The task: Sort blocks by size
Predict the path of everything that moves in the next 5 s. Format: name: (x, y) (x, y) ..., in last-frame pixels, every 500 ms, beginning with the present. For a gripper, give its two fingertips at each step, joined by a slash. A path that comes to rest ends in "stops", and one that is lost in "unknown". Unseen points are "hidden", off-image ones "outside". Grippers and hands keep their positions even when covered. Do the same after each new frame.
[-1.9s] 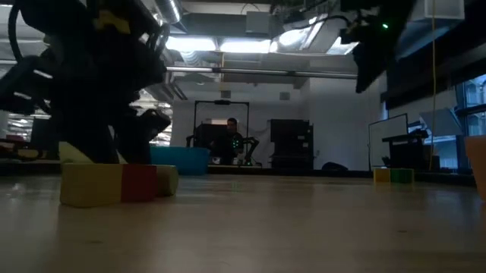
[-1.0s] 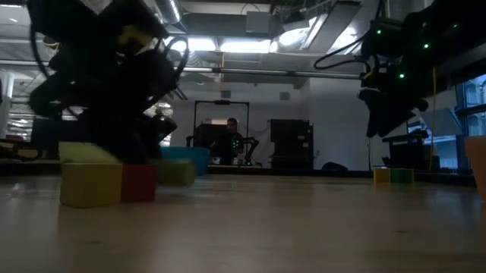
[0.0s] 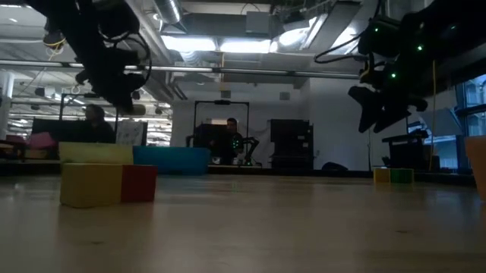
pale wooden cylinder: (134, 110) (123, 120) (119, 122) hidden hidden hidden hidden hidden hidden hidden hidden
green block: (402, 176) (402, 176) (402, 176) (402, 176) (402, 176) (402, 176) (407, 169) (415, 158) (430, 106) hidden hidden
robot's left gripper: (125, 110)/(131, 112) (111, 120)/(118, 122) (105, 121)/(116, 124) stops
robot's right gripper: (363, 128)/(377, 129) (381, 157)/(398, 156) (394, 162)/(411, 159) (394, 161)/(411, 159) (398, 166)/(416, 163) (403, 179)/(421, 175) (404, 180)/(415, 177) (415, 156)/(427, 159) (397, 86)/(406, 101) outside outside

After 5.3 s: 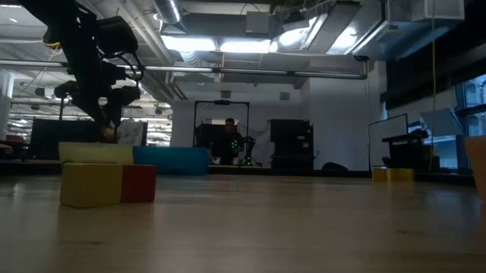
robot's left gripper: (104, 123)/(118, 125) (104, 123)/(118, 125) (104, 122)/(118, 125) (123, 107)/(132, 110) (65, 95)/(53, 80) outside outside outside outside outside (177, 130)/(175, 133)
robot's right gripper: outside outside outside (375, 104)/(377, 113) (355, 115)/(359, 119) stops

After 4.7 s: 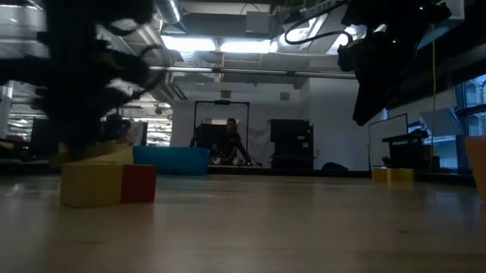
small orange-yellow cube: (380, 175) (380, 175) (380, 175) (380, 175) (380, 175) (380, 175) (380, 175) (380, 175) (358, 146) (378, 93) hidden
robot's left gripper: (90, 156)/(82, 158) (191, 128)/(191, 131) (175, 132)/(177, 135) (175, 135)/(181, 141) (188, 134)/(193, 138) (188, 134)/(194, 138) (188, 134)/(194, 138) (190, 135)/(195, 138) (205, 127)/(210, 130) (212, 126)/(216, 128) (221, 123)/(225, 125)
robot's right gripper: (356, 115)/(360, 120) (356, 116)/(360, 120) (350, 115)/(355, 118) (348, 120)/(355, 120) (360, 143)/(368, 141) (373, 160)/(378, 158) (378, 167)/(382, 164) (383, 178)/(384, 175) (362, 151)/(363, 154) (383, 83)/(381, 98) outside

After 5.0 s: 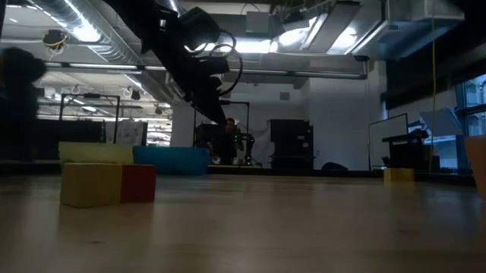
large yellow block: (91, 185) (91, 185) (91, 185) (91, 185) (90, 185) (91, 181) (125, 144) (206, 74) (202, 106) (191, 132) hidden
robot's left gripper: (221, 123)/(225, 125) (212, 101)/(212, 98) (121, 84)/(107, 59) (123, 114)/(75, 110) (111, 163)/(62, 172) (104, 178)/(68, 186) (122, 142)/(97, 141) (214, 69)/(213, 69) (197, 104)/(201, 108) (184, 130)/(190, 133) (183, 136)/(190, 141)
robot's right gripper: outside outside outside outside outside outside outside outside outside (426, 97)/(416, 92) (378, 123)/(375, 118)

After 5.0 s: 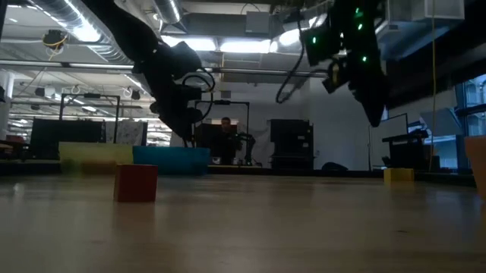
yellow rectangular block: (399, 175) (399, 175) (399, 175) (399, 175) (399, 175) (398, 175) (392, 162) (391, 148) (390, 134) hidden hidden
robot's left gripper: (183, 136)/(190, 141) (185, 136)/(192, 141) (185, 136)/(192, 141) (185, 136)/(192, 140) (185, 136)/(192, 140) (188, 138)/(195, 141) (188, 138)/(195, 141) (192, 119)/(199, 122) (197, 115)/(204, 116) (210, 110)/(215, 111) (220, 90)/(218, 81)
robot's right gripper: (378, 123)/(375, 118) (384, 135)/(383, 132) (400, 158)/(396, 154) (399, 169)/(396, 165) (401, 175)/(399, 172) (400, 174)/(400, 173) (395, 161)/(395, 161) (369, 152)/(369, 152) (391, 133)/(389, 134) (463, 104)/(457, 104) outside

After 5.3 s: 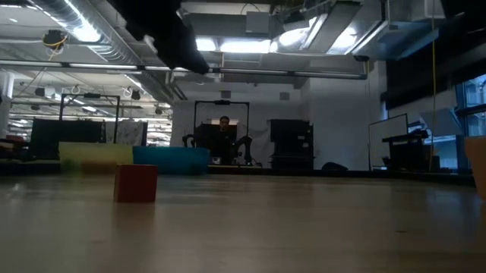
red cube: (136, 184) (136, 184) (136, 184) (134, 183) (248, 113) (302, 45) (307, 36) (310, 10) hidden hidden hidden
robot's left gripper: (205, 71)/(194, 54) (169, 66)/(141, 49) (162, 138)/(125, 140) (150, 190)/(111, 199) (250, 135)/(240, 137) (312, 40)/(314, 38) (311, 43)/(312, 44) (313, 14)/(316, 13) (315, 4)/(318, 5) stops
robot's right gripper: outside outside outside outside outside/(464, 64) (400, 30)/(401, 32) outside/(371, 20) (326, 4)/(322, 26) outside/(313, 5) outside/(314, 1) outside/(312, 11)

